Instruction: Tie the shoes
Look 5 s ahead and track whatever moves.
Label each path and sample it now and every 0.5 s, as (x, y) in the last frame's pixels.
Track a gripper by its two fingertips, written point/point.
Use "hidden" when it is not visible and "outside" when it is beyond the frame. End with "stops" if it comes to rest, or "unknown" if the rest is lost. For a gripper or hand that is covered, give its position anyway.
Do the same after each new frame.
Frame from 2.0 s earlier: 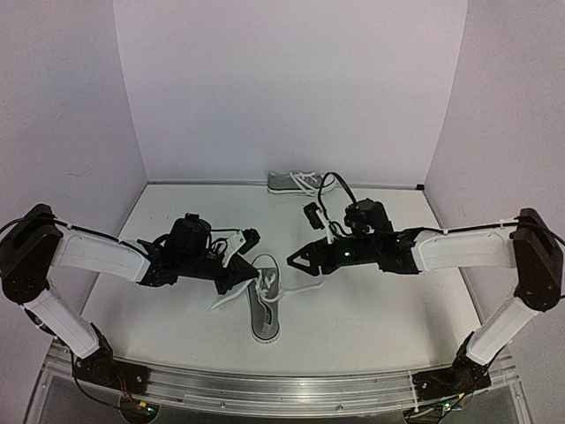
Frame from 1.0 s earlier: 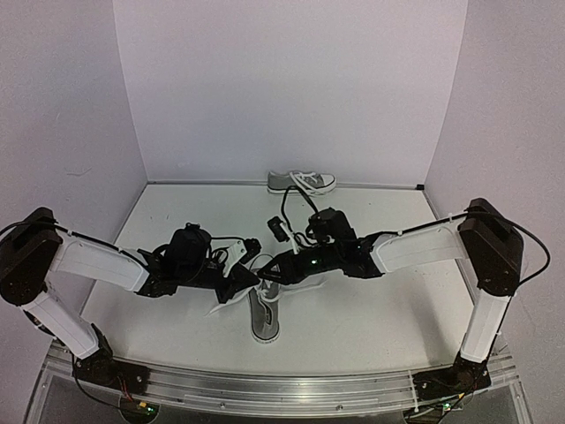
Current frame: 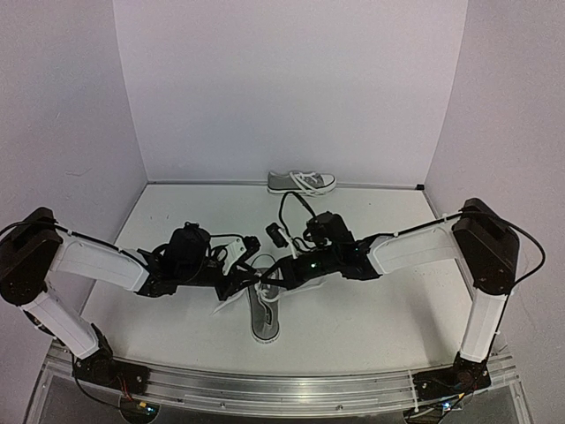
white shoelace: (265, 291) (266, 290) (266, 290) (267, 290) (267, 290) (267, 289) (266, 272) (261, 283) (260, 288) stops
left gripper: (260, 280)/(258, 271) (259, 290)/(252, 274) (265, 287)/(260, 275) (269, 281)/(267, 277) (270, 280)/(268, 277) (270, 280)/(268, 277) (273, 286)/(271, 283) stops
right gripper: (260, 279)/(260, 282) (262, 274)/(262, 277) (272, 269)/(272, 272) (287, 261)/(287, 264) (306, 282)/(309, 285) (308, 281)/(310, 285) (274, 211)/(275, 214) (252, 226)/(253, 228) (276, 239)/(276, 242) (267, 276)/(267, 279) (266, 280)/(266, 283)

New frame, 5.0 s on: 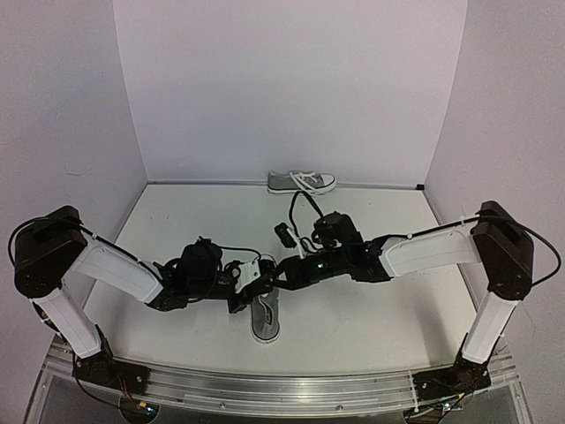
white shoelace: (260, 288) (258, 288) (257, 288) (257, 288) (257, 288) (256, 290) (255, 293) (254, 296) (258, 296) (263, 297) (267, 297)
left gripper: (274, 290)/(272, 287) (260, 274)/(253, 261) (240, 261)/(238, 259) (232, 279)/(231, 277) (235, 282)/(233, 279) (227, 295)/(225, 292) (223, 319)/(220, 317) (218, 343)/(215, 341) (233, 328)/(227, 321) (252, 307)/(242, 293) (267, 287)/(254, 269)
right gripper: (267, 280)/(267, 283) (265, 278)/(265, 281) (264, 277)/(264, 280) (264, 277)/(264, 280) (264, 277)/(264, 280) (264, 276)/(264, 278) (264, 272)/(265, 275) (265, 268)/(266, 271) (260, 268)/(261, 271) (255, 269)/(256, 271) (249, 270)/(249, 273)

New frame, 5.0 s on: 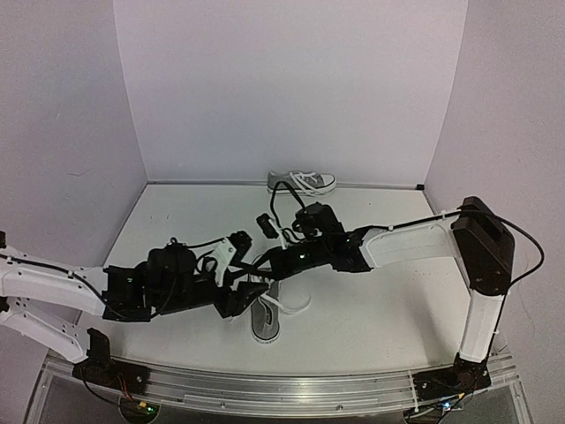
left gripper: (269, 287)/(255, 268) (234, 290)/(231, 284) (242, 291)/(242, 289) (251, 288)/(250, 286) (254, 288)/(253, 286) (253, 288)/(252, 286) (248, 288)/(247, 286) (248, 289)/(246, 287) (251, 287)/(247, 278) (258, 293)/(253, 279) (265, 301)/(262, 293)
right gripper: (250, 269)/(251, 272) (231, 284)/(232, 287) (238, 262)/(238, 264) (251, 276)/(252, 279) (258, 286)/(259, 288) (259, 287)/(260, 290) (264, 286)/(265, 289) (267, 285)/(268, 288) stops

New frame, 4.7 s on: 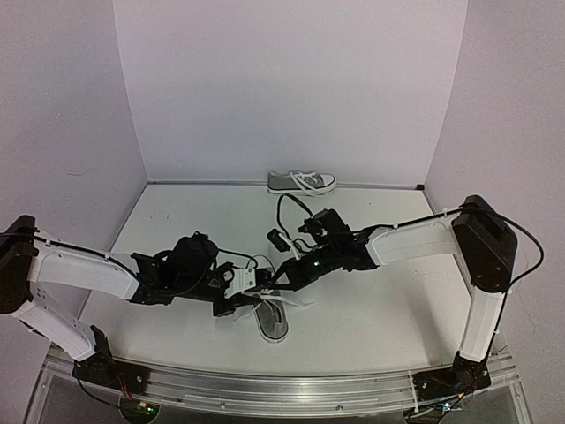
left gripper: (262, 300)/(257, 287) (265, 302)/(262, 296) (265, 303)/(263, 300) (266, 301)/(265, 298) (267, 297)/(266, 294) (270, 290)/(268, 287) (274, 288)/(272, 286) (270, 291)/(269, 288) stops

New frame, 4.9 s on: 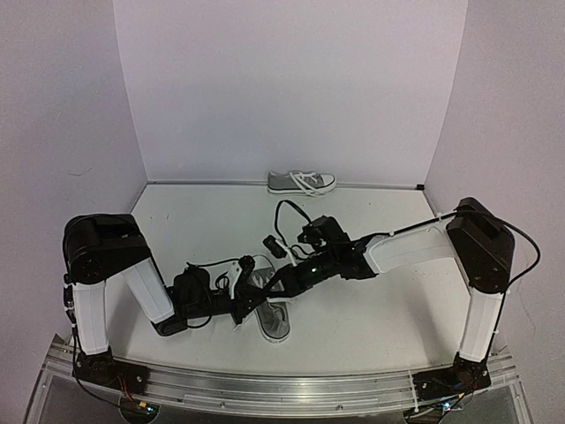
left gripper: (267, 294)/(267, 291) (270, 292)/(269, 290) (271, 291)/(270, 289) (271, 291)/(270, 289) (271, 291)/(270, 289) (273, 290)/(272, 287) (275, 288)/(275, 286) (273, 286)/(268, 277) (262, 285)/(255, 273) (253, 291)/(252, 288) (260, 278)/(259, 275)
right gripper: (262, 293)/(263, 296) (269, 282)/(269, 284) (273, 278)/(274, 281) (275, 284)/(276, 287) (275, 289)/(275, 291) stops

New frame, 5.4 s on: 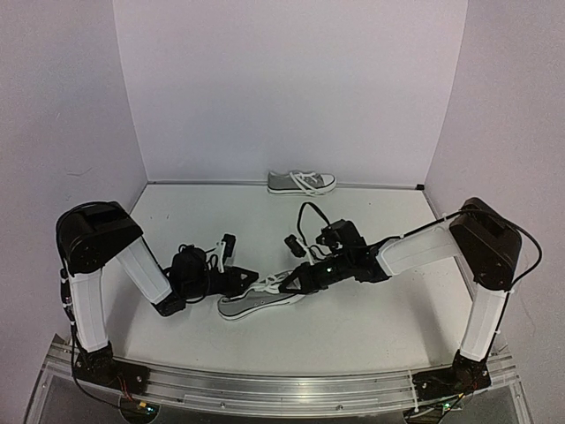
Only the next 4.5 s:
gray canvas sneaker: (266, 295) (266, 296) (266, 296) (268, 298) (270, 296) (265, 307) stops
white shoelace: (265, 286) (267, 287) (266, 289) (267, 292) (267, 294) (264, 298) stops
left gripper: (260, 276)/(259, 274) (263, 282)/(261, 278) (235, 288)/(234, 286) (249, 318)/(249, 315) (244, 300)/(243, 298) (244, 287)/(243, 285) (245, 291)/(243, 288) (253, 287)/(242, 277) (264, 292)/(256, 281) (267, 287)/(264, 281)

